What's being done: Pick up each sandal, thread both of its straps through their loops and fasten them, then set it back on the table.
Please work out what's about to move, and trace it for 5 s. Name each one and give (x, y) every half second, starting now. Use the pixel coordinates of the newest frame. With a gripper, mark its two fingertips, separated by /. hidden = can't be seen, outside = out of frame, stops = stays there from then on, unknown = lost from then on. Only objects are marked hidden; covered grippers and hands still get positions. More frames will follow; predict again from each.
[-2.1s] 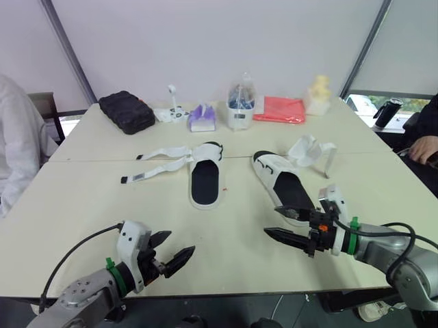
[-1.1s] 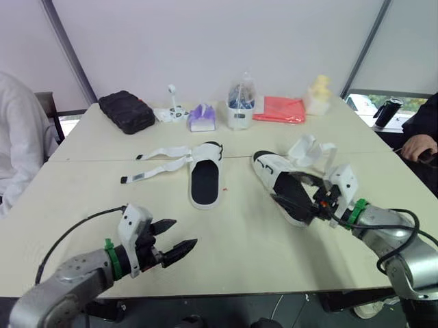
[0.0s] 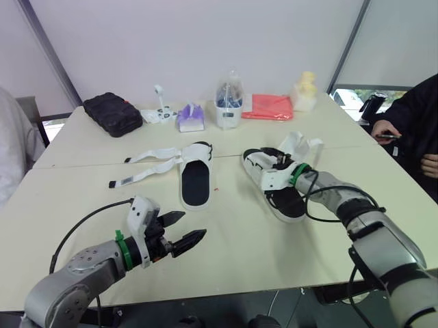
white sandal with black insole: (276, 179) (273, 183) (272, 197) (273, 205) (274, 207) (276, 209) stops
left gripper: (185, 213)/(207, 230) (187, 212)/(209, 229) (189, 216)/(211, 231) (192, 213)/(213, 230) (205, 209)/(220, 226) (229, 215)/(233, 224) (243, 217)/(241, 222) (242, 216)/(241, 221) (242, 215)/(240, 220) (242, 215)/(240, 221) (243, 218)/(241, 223)
right gripper: (258, 163)/(261, 148) (253, 172)/(255, 170) (251, 196)/(254, 196) (256, 199)/(259, 197) (268, 184)/(274, 182) (292, 167)/(304, 166) (300, 156)/(314, 159) (284, 152)/(296, 164) (268, 148)/(277, 169) (260, 148)/(265, 156) (258, 160)/(260, 162)

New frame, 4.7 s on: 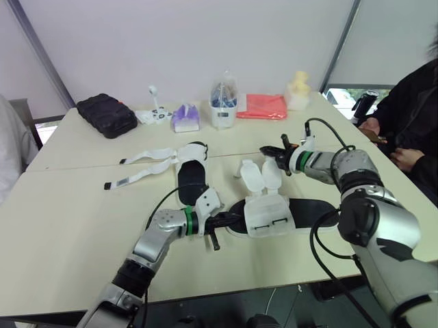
left gripper: (242, 216)/(240, 221) (244, 219)/(242, 225) (246, 222)/(245, 227) (250, 223)/(248, 228) (253, 224)/(251, 230) (257, 225)/(256, 231) stops
right gripper: (259, 149)/(261, 152) (257, 167)/(259, 169) (262, 175)/(263, 178) (269, 175)/(271, 178) (274, 180)/(278, 179) (296, 177)/(304, 165) (294, 185)/(301, 175) (283, 195)/(288, 190) (281, 197)/(286, 192) (281, 199)/(285, 194) (293, 197)/(294, 191)

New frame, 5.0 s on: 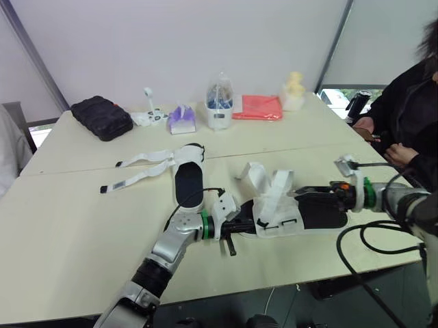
left gripper: (259, 224)/(257, 230) (268, 229)/(267, 235) (278, 238)/(277, 244) (278, 232)/(276, 238) (274, 223)/(273, 229) (270, 214)/(270, 220) (266, 204)/(266, 210) (265, 204)/(265, 209) (263, 202)/(262, 208) (260, 200)/(260, 205) (260, 198)/(260, 205)
right gripper: (293, 197)/(294, 191) (307, 150)/(326, 143) (336, 113)/(358, 109) (332, 125)/(351, 121) (320, 150)/(334, 144) (307, 174)/(318, 167) (294, 198)/(301, 191) (278, 204)/(282, 200) (270, 203)/(272, 202) (285, 195)/(287, 193) (293, 198)/(295, 196)

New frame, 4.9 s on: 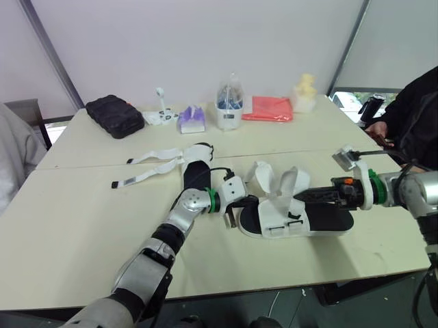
white sandal with black insole: (292, 213) (293, 214) (295, 215) (296, 217) (297, 220) (299, 221) (301, 221) (301, 221) (302, 222) (303, 224) (304, 225)
left gripper: (259, 198)/(259, 204) (261, 200)/(261, 206) (263, 201)/(262, 207) (264, 203)/(263, 209) (265, 204)/(265, 210) (264, 213)/(263, 218) (267, 218)/(266, 224) (269, 219)/(269, 225) (270, 219)/(270, 225) stops
right gripper: (293, 197)/(295, 195) (295, 202)/(297, 201) (296, 208)/(298, 206) (294, 214)/(296, 213) (293, 221)/(295, 219) (315, 219)/(319, 215) (312, 237)/(317, 232) (298, 244)/(301, 240) (297, 263)/(299, 261) (300, 294)/(302, 291) (294, 256)/(296, 253)

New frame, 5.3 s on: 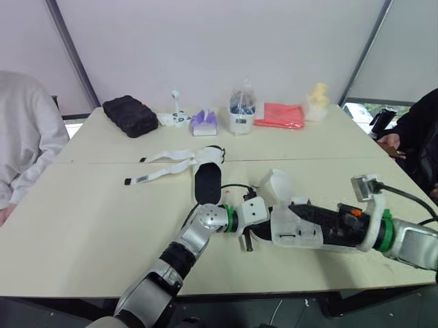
right gripper: (287, 207)/(289, 205) (292, 195)/(294, 193) (291, 188)/(292, 186) (294, 187)/(298, 185) (305, 180)/(312, 177) (301, 188)/(304, 186) (304, 181)/(310, 179) (299, 188)/(305, 185) (298, 183)/(301, 181) (285, 197)/(286, 195) (298, 168)/(300, 167)

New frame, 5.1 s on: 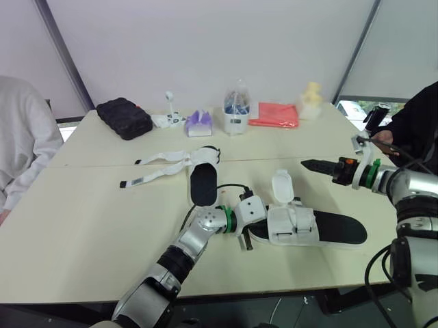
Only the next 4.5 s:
white sandal with black insole: (302, 223) (303, 223) (303, 222) (302, 221) (303, 223) (307, 237) (313, 253) (314, 256) (317, 257) (313, 242)
left gripper: (271, 220)/(270, 226) (272, 220)/(271, 227) (272, 220)/(271, 227) (271, 220)/(270, 226) (270, 219)/(269, 225) (271, 217)/(270, 223) (272, 218)/(271, 224) (267, 225)/(265, 230) (269, 230)/(268, 236) (274, 235)/(272, 240)
right gripper: (300, 163)/(303, 161) (276, 161)/(280, 161) (261, 156)/(265, 156) (264, 148)/(266, 146) (267, 161)/(270, 163) (272, 206)/(272, 199) (292, 236)/(292, 208) (321, 237)/(331, 210) (329, 244)/(342, 220) (317, 228)/(319, 204)

